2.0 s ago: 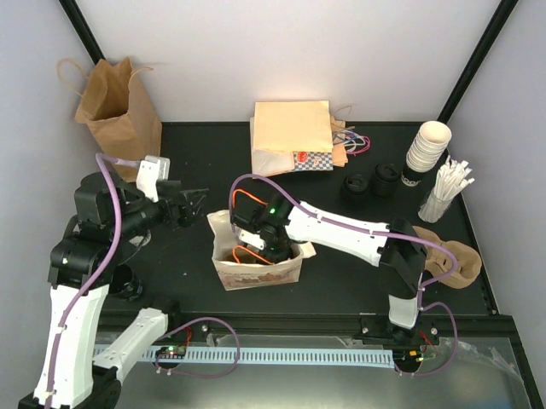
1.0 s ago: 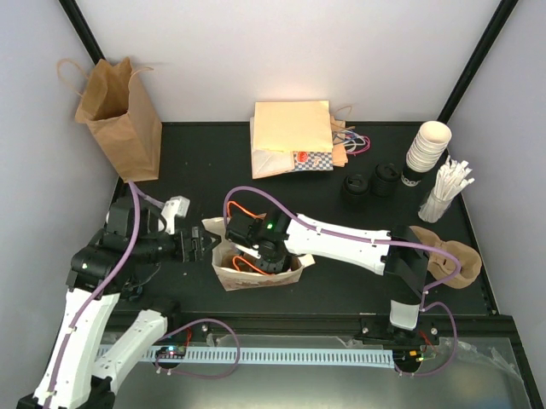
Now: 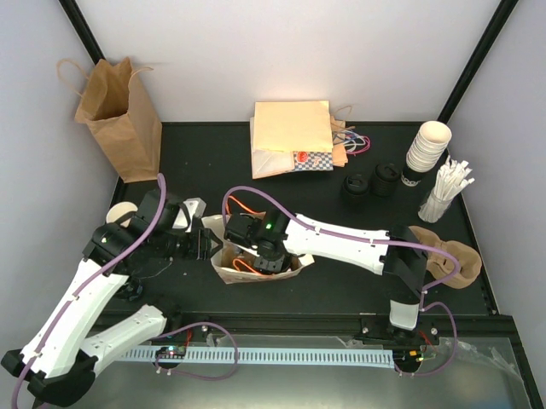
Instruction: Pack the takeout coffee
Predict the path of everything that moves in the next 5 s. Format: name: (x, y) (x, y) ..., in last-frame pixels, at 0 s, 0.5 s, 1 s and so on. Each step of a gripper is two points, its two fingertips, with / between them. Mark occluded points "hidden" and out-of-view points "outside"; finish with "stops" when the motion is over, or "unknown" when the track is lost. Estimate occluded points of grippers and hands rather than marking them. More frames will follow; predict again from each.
printed paper bag with orange handles: (257, 249) (256, 243) (255, 240) (254, 236) (253, 234) (254, 239) (256, 245) (261, 247) (272, 248) (270, 241) (260, 224)
brown pulp cup carrier: (258, 260) (258, 255) (260, 250) (261, 244) (262, 242) (262, 249) (263, 256) (266, 256) (277, 256) (273, 248) hidden
robot's left gripper: (205, 246)/(222, 245) (207, 246)/(223, 245) (207, 246)/(223, 246) (206, 246)/(222, 246) (208, 246)/(220, 246) (215, 238)/(218, 238) (223, 236)/(223, 236) (225, 234)/(225, 234) (225, 232)/(225, 232) (231, 219)/(231, 219) (227, 217)/(227, 217)
robot's right gripper: (270, 266)/(277, 242) (266, 263)/(276, 230) (262, 259)/(274, 225) (258, 252)/(272, 217) (255, 249)/(270, 215) (254, 253)/(269, 220) (244, 266)/(256, 230) (241, 253)/(256, 216) (245, 226)/(270, 191) (239, 242)/(258, 202) (218, 250)/(234, 212)

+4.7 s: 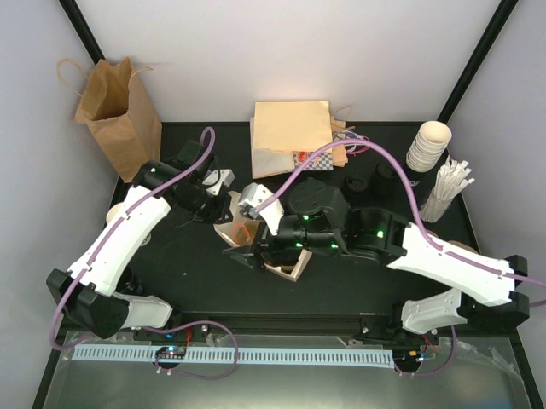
printed paper bag with orange handles: (267, 238) (256, 217) (245, 197) (236, 181) stops
robot's left gripper: (230, 219)/(230, 219) (222, 210)/(222, 210) (205, 185)/(205, 185) (190, 176)/(208, 168) (170, 155)/(198, 147) (155, 198)/(186, 195) (174, 238)/(199, 231) (193, 245)/(213, 235) (163, 227)/(191, 216) (143, 234)/(176, 221) (142, 237)/(176, 225)
robot's right gripper: (225, 252)/(241, 214) (231, 236)/(249, 199) (284, 211)/(314, 191) (298, 234)/(329, 220) (295, 232)/(326, 218) (295, 235)/(324, 224) (294, 249)/(303, 247) (285, 241)/(291, 240) (275, 232)/(275, 232) (269, 221)/(269, 221) (272, 218)/(275, 218)

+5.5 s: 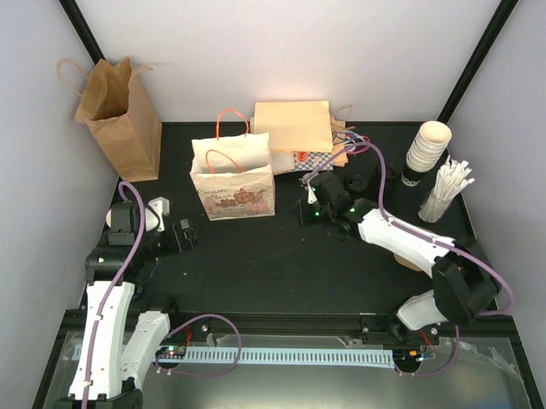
robot's left gripper: (171, 238)/(200, 229) (176, 232)/(204, 227) (188, 224)/(214, 223) (190, 223)/(216, 221) (192, 224)/(218, 222) stops
robot's right gripper: (294, 209)/(300, 208) (322, 179)/(349, 175) (394, 135)/(422, 141) (414, 122)/(432, 126) (415, 130)/(428, 132) (418, 132)/(427, 132) (421, 132)/(421, 132) (421, 131)/(421, 131) (424, 127)/(424, 127) (419, 129)/(419, 129) (419, 130)/(419, 130)

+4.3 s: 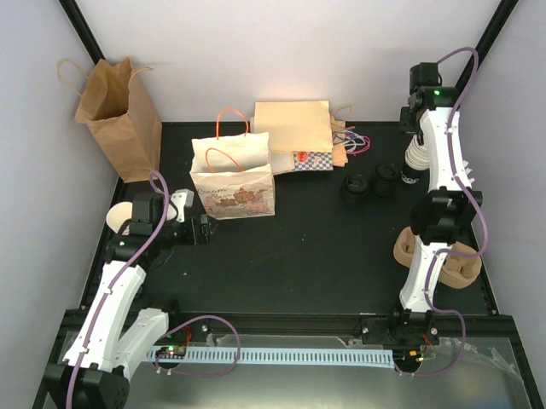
black paper cup: (427, 139) (430, 138) (433, 136) (448, 128) (386, 153) (339, 221) (308, 237) stops
robot's right gripper: (420, 128)/(420, 128) (420, 130)/(420, 130) (429, 123)/(429, 123) (452, 101)/(452, 101) (384, 132)/(384, 132) (334, 213)/(334, 213) (297, 233)/(297, 233) (284, 236)/(294, 228) (286, 222)/(314, 204) (327, 189)/(359, 183) (333, 180)/(364, 178)

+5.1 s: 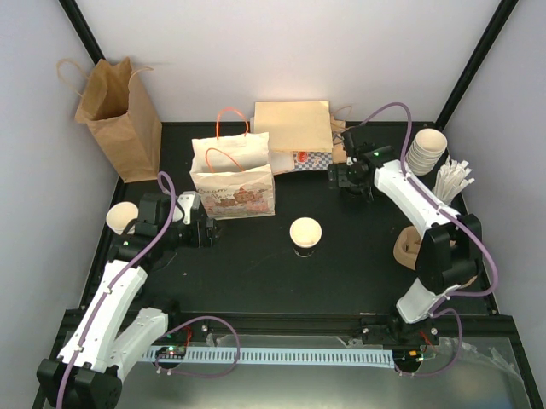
black cup lid: (356, 183) (356, 183) (356, 183) (356, 183) (356, 183) (356, 183) (356, 183) (356, 181) (350, 182) (324, 217) (313, 229)
robot's right gripper: (334, 180)/(365, 178) (331, 184)/(361, 180) (338, 176)/(366, 175) (345, 178)/(369, 179) (346, 179)/(369, 180) (347, 180)/(368, 181) (348, 180)/(369, 181) (348, 178)/(369, 179) (341, 180)/(363, 179) (312, 215)/(335, 208) (303, 231)/(324, 222)

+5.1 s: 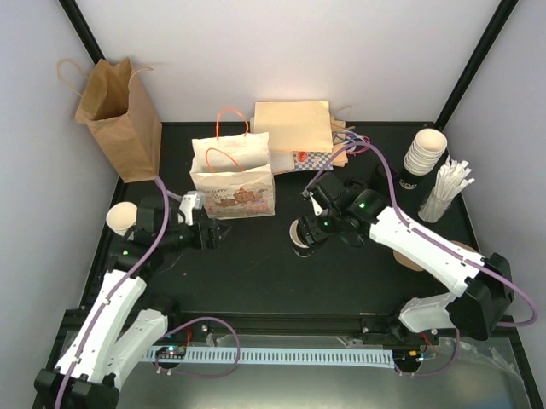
black paper cup: (305, 236) (305, 236) (305, 236) (305, 236) (305, 236) (305, 236) (307, 236) (306, 237) (302, 246) (297, 254) (293, 262)
black cup lid: (310, 232) (306, 233) (305, 233) (305, 230) (305, 231) (306, 231) (307, 232) (307, 233) (302, 241) (298, 249) (293, 256)
robot's left gripper: (213, 225)/(234, 226) (224, 230)/(241, 229) (225, 229)/(242, 229) (226, 229)/(243, 229) (226, 230)/(243, 230) (227, 231)/(244, 230) (228, 231)/(245, 231) (229, 232)/(246, 232) (242, 235)/(258, 235) (256, 236)/(273, 237) (258, 235)/(275, 235)
robot's right gripper: (301, 231)/(322, 222) (296, 235)/(316, 225) (295, 233)/(315, 222) (292, 230)/(312, 220) (290, 230)/(310, 220) (293, 231)/(313, 220) (296, 232)/(316, 220) (295, 232)/(314, 221) (295, 232)/(315, 221) (292, 240)/(310, 228) (282, 263)/(297, 246)

